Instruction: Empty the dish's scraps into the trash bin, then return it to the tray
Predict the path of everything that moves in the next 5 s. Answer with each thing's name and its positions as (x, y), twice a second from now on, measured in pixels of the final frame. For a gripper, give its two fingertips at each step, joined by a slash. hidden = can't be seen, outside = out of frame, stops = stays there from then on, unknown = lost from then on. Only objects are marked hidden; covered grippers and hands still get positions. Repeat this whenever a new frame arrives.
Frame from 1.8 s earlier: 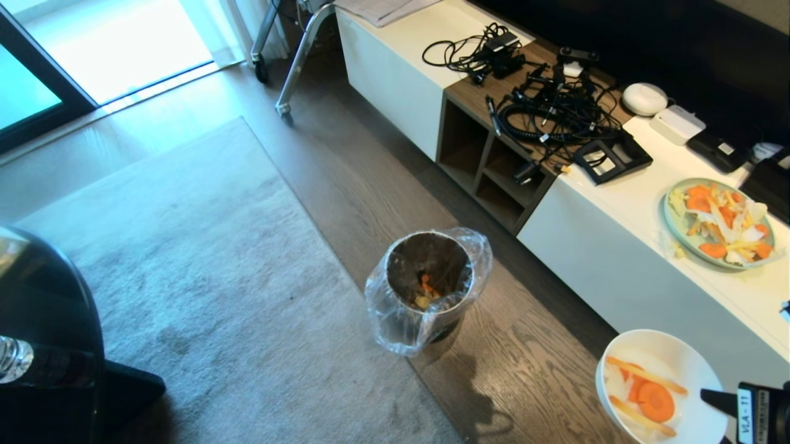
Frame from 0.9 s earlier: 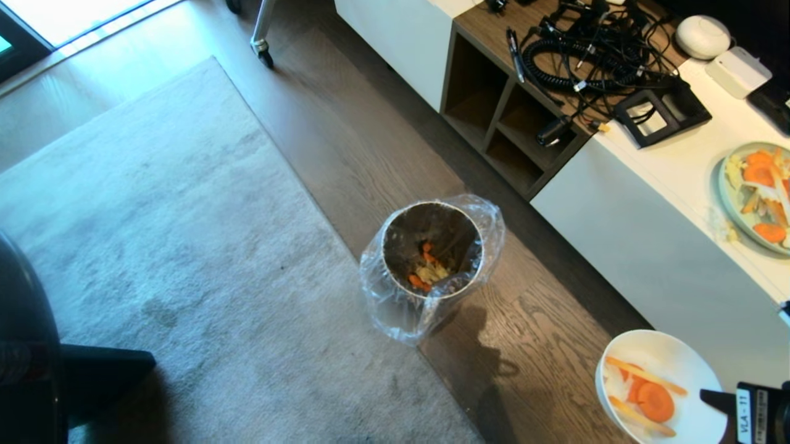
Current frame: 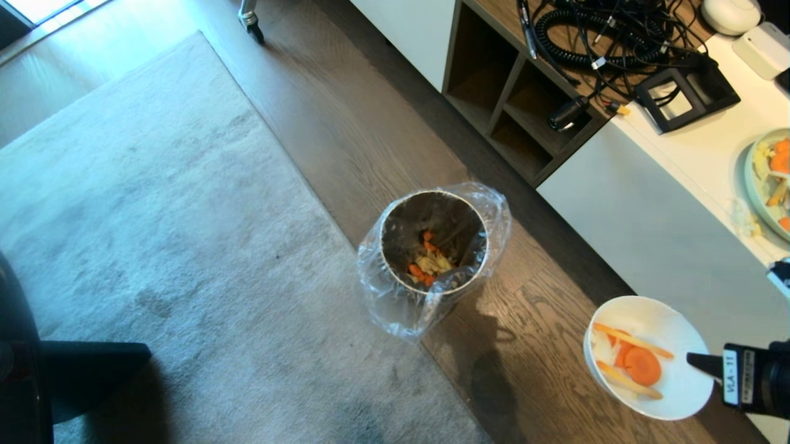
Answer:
white bowl: (648, 358) (608, 299) (587, 269) (556, 242) (524, 226) (506, 203) (481, 180) (471, 183) (461, 186) (449, 187) (437, 186)
round carrot slices: (639, 364) (600, 305) (580, 275) (551, 244) (521, 224) (504, 195) (484, 171) (472, 177) (460, 182) (446, 184) (430, 184)
yellow-orange vegetable strips: (631, 361) (593, 303) (573, 274) (544, 247) (515, 230) (500, 203) (481, 184) (470, 193) (459, 201) (446, 205) (433, 205)
pale cabbage scrap: (605, 350) (568, 295) (548, 269) (521, 247) (494, 235) (479, 212) (462, 192) (450, 193) (438, 194) (425, 196) (410, 198)
robot's right gripper: (686, 359)/(688, 359) (643, 296)/(645, 296) (623, 262)/(625, 262) (590, 230)/(591, 230) (557, 208)/(558, 207) (536, 176)/(538, 175) (514, 153)/(515, 152) (504, 152)/(505, 151) (493, 160)/(494, 159) (486, 168)/(488, 167) (466, 157)/(467, 155)

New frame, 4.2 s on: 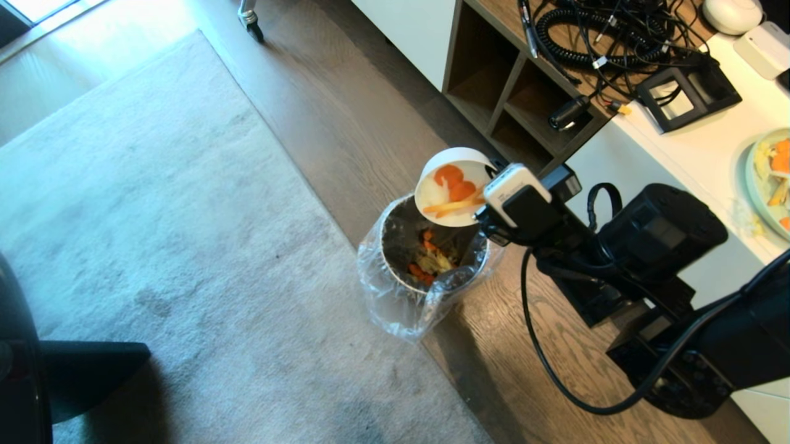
white bowl: (457, 187) (445, 187) (436, 189) (429, 186) (422, 173) (431, 168) (434, 173) (434, 179) (435, 181) (436, 180) (443, 166)
round carrot slices: (456, 184) (440, 184) (429, 187) (423, 185) (414, 172) (422, 170) (427, 173) (429, 178) (435, 179) (440, 177) (447, 165)
yellow-orange vegetable strips: (454, 205) (441, 205) (432, 207) (425, 205) (416, 194) (423, 190) (427, 193) (429, 197) (436, 197) (440, 195) (441, 211)
pale cabbage scrap: (433, 195) (419, 197) (410, 202) (405, 201) (397, 191) (407, 188) (412, 190) (414, 196) (419, 199) (423, 197) (428, 184)
robot's right gripper: (489, 165)/(490, 164) (484, 165)/(485, 164) (458, 164)/(458, 163) (461, 154)/(462, 153) (446, 142)/(447, 140) (465, 138)/(466, 137) (463, 140)/(464, 138) (458, 154)/(459, 152) (454, 153)/(455, 152) (453, 160)/(453, 158) (465, 141)/(466, 139)

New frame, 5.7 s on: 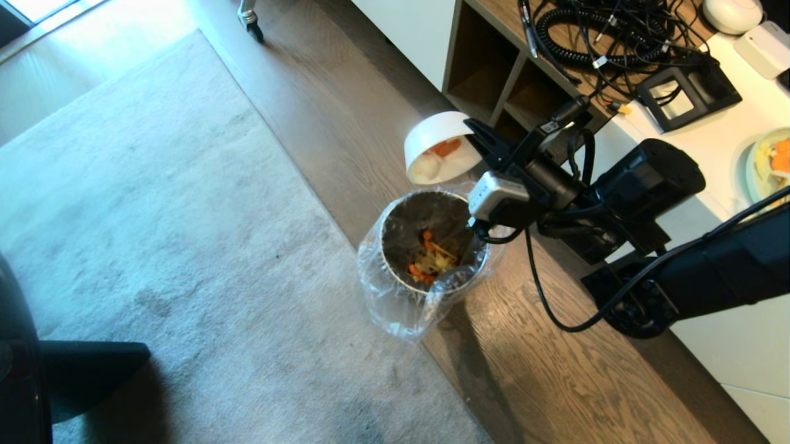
white bowl: (443, 148) (434, 119) (433, 117) (438, 97) (435, 94) (431, 91) (430, 88) (445, 84) (458, 68) (470, 39) (473, 16)
round carrot slices: (444, 147) (434, 126) (431, 135) (436, 116) (432, 114) (428, 112) (426, 111) (439, 109) (449, 95) (457, 70) (464, 64)
pale cabbage scrap: (426, 166) (413, 144) (412, 151) (416, 131) (412, 132) (408, 133) (406, 135) (418, 137) (427, 127) (433, 105) (436, 107)
robot's right gripper: (463, 123)/(464, 122) (459, 92)/(461, 91) (457, 92)/(458, 90) (464, 69)/(465, 67) (466, 54)/(467, 52) (461, 48)/(463, 46) (463, 57)/(464, 54) (482, 45)/(483, 42) (505, 22)/(507, 19) (519, 5)/(522, 2) outside

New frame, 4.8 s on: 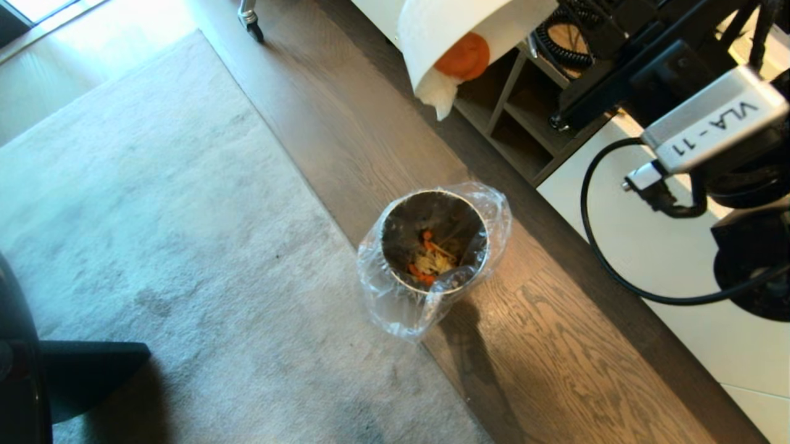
white bowl: (478, 22) (470, 10) (476, 7) (517, 51) (558, 95) (610, 165) (659, 259) (714, 351) (742, 409) (738, 436) (744, 438)
round carrot slices: (462, 55) (461, 177) (439, 248) stops
pale cabbage scrap: (437, 92) (428, 200) (422, 245) stops
robot's right gripper: outside outside outside outside (602, 71)/(604, 70) (654, 149)/(656, 149) (700, 246)/(702, 246) (766, 355)/(768, 355) outside outside outside

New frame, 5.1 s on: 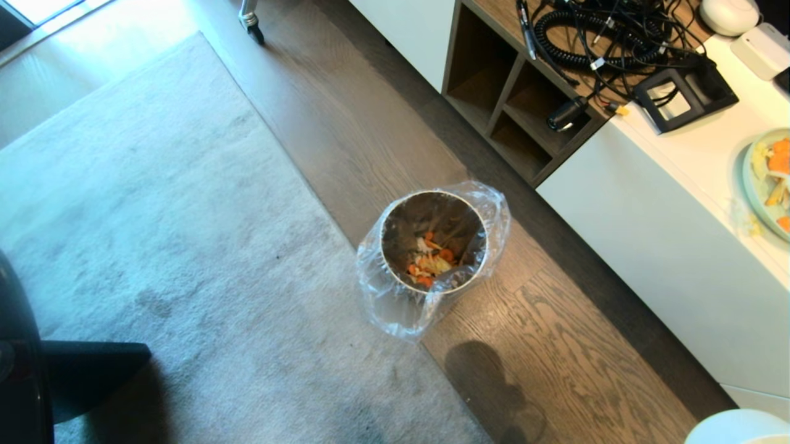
round carrot slices: (439, 248) (439, 248) (439, 248) (439, 248) (439, 255) (437, 270) (434, 287) (431, 302) (429, 318) (426, 334) (425, 345)
yellow-orange vegetable strips: (432, 260) (432, 260) (432, 260) (432, 260) (431, 267) (429, 280) (427, 295) (426, 309) (424, 323) (422, 339) (421, 350)
pale cabbage scrap: (422, 245) (422, 245) (422, 245) (422, 245) (421, 252) (420, 268) (419, 286) (418, 302) (418, 319) (417, 337) (417, 350)

